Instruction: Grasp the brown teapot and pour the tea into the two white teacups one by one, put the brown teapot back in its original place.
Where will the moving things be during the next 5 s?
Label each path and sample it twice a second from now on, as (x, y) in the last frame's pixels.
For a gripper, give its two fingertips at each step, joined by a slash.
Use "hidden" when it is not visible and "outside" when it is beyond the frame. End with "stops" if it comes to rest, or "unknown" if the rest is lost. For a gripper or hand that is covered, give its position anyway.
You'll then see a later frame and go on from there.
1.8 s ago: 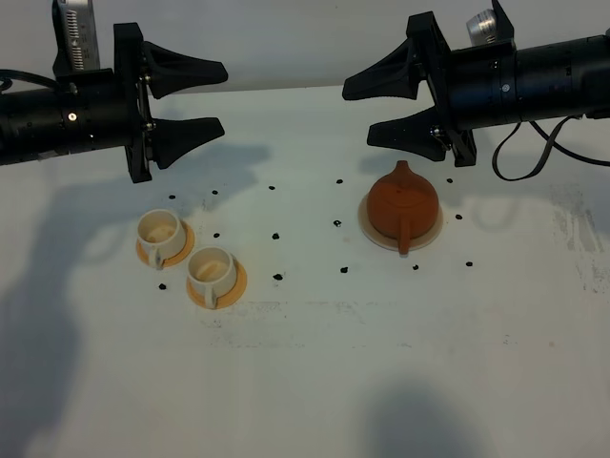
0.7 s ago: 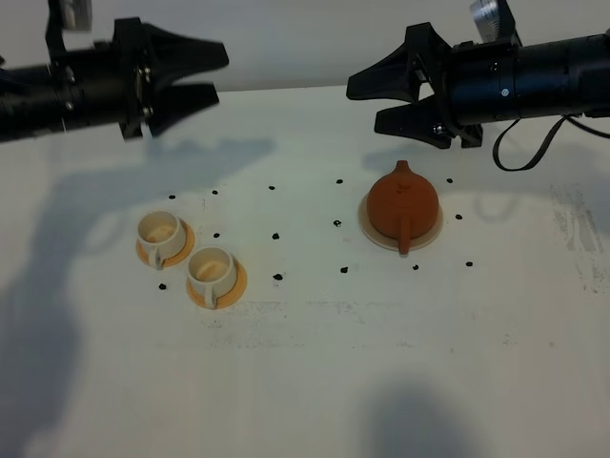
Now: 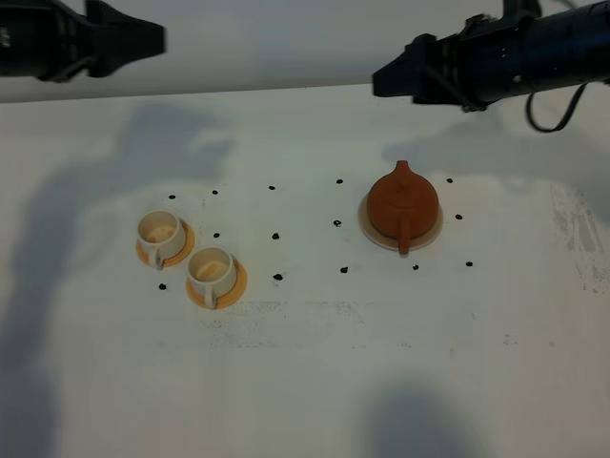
left gripper: (166, 38)/(158, 46) (38, 72)/(30, 78) outside outside outside outside outside outside outside outside outside
right gripper: (373, 85)/(412, 95) (392, 105)/(427, 117) (387, 131)/(422, 139) (383, 146)/(419, 155) (370, 174)/(409, 181) (376, 204)/(416, 211) (372, 194)/(415, 205) (371, 199)/(417, 209) (371, 204)/(420, 212) (387, 199)/(448, 206) (386, 207)/(453, 210)

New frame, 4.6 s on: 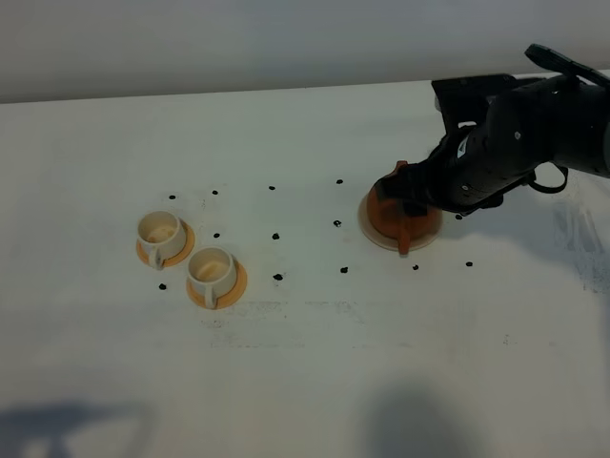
right gripper: (390, 198)/(452, 205) (385, 208)/(453, 211) (381, 217)/(454, 216) (379, 219)/(455, 217) (379, 217)/(456, 215) (380, 218)/(456, 216) (382, 220)/(456, 218) (382, 221)/(455, 219) (381, 222)/(453, 220) stops

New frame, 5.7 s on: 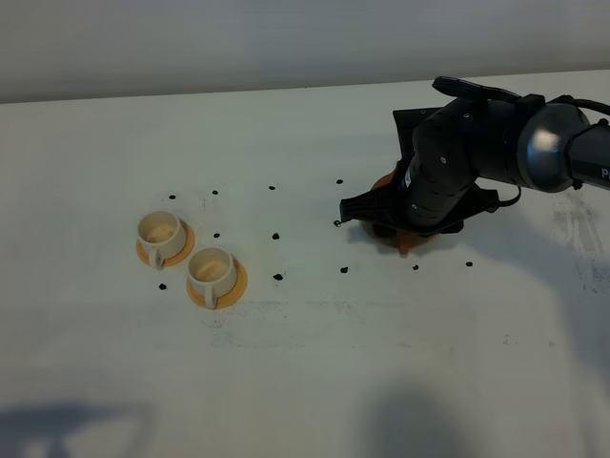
brown teapot: (402, 205) (400, 203) (394, 197) (375, 193) (334, 212) (292, 232) (265, 251) (261, 269) (259, 270) (259, 260) (258, 258)
right gripper: (379, 228)/(445, 225) (396, 229)/(416, 227) (398, 224)/(407, 223) (384, 220)/(392, 218) (348, 238)/(356, 234) (312, 256)/(319, 251) (290, 272)/(297, 266) (289, 285)/(294, 279) (289, 283)/(294, 276) (290, 272)/(294, 265) (290, 267)/(293, 259)

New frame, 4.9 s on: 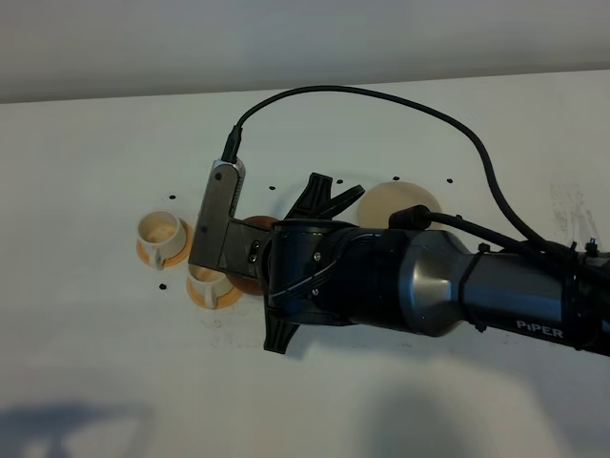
brown teapot: (257, 256) (259, 259) (259, 250) (257, 241) (258, 234) (258, 230) (259, 227) (259, 225) (258, 223) (257, 221) (258, 230)
right gripper: (290, 265)/(293, 258) (291, 265)/(293, 258) (290, 255)/(292, 247) (289, 245)/(291, 237) (289, 236)/(290, 228) (289, 231)/(290, 224) (290, 228)/(290, 220) (289, 226)/(289, 218) (289, 223)/(288, 216) (288, 221)/(287, 213) (289, 230)/(288, 223)

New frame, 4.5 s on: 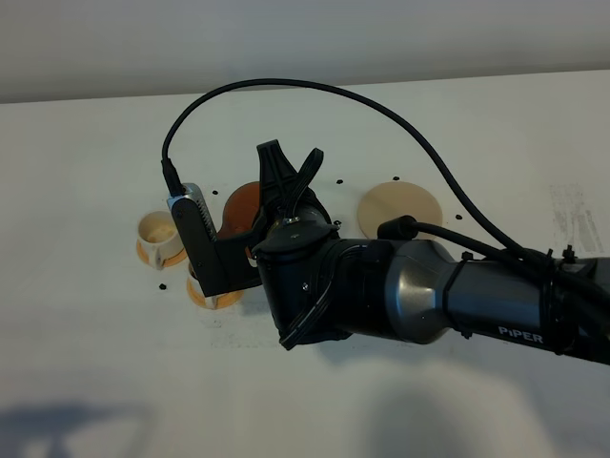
brown teapot: (257, 221) (258, 230) (259, 240) (259, 249) (245, 235) (271, 226) (275, 231) (275, 235) (265, 193) (250, 166) (222, 176)
right gripper: (288, 220)/(287, 213) (289, 231)/(288, 223) (290, 241)/(289, 233) (291, 251)/(291, 244) (278, 242)/(280, 235) (297, 245)/(303, 239) (300, 252)/(306, 246) (299, 255)/(306, 249) (291, 212)/(297, 206) (278, 183)/(283, 176) (252, 187)/(255, 180)

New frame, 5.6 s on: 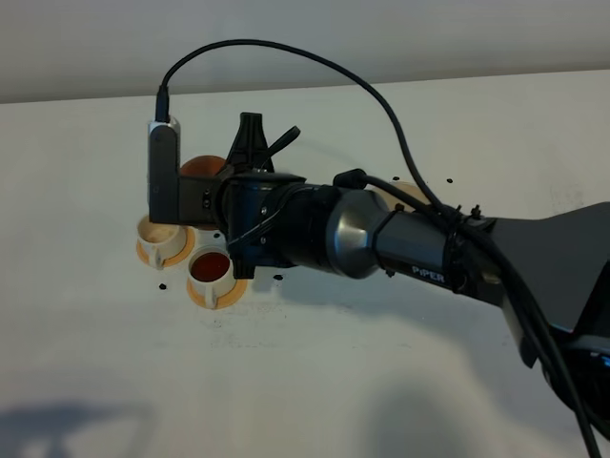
brown teapot: (206, 193) (196, 202) (193, 193) (191, 186) (189, 179) (190, 178) (194, 169) stops
right gripper: (236, 198)/(238, 191) (226, 203)/(227, 195) (224, 193)/(223, 185) (220, 183)/(218, 176) (218, 173)/(216, 166) (218, 170)/(215, 163) (223, 162)/(220, 155) (225, 159)/(222, 152) (224, 157)/(221, 151) stops

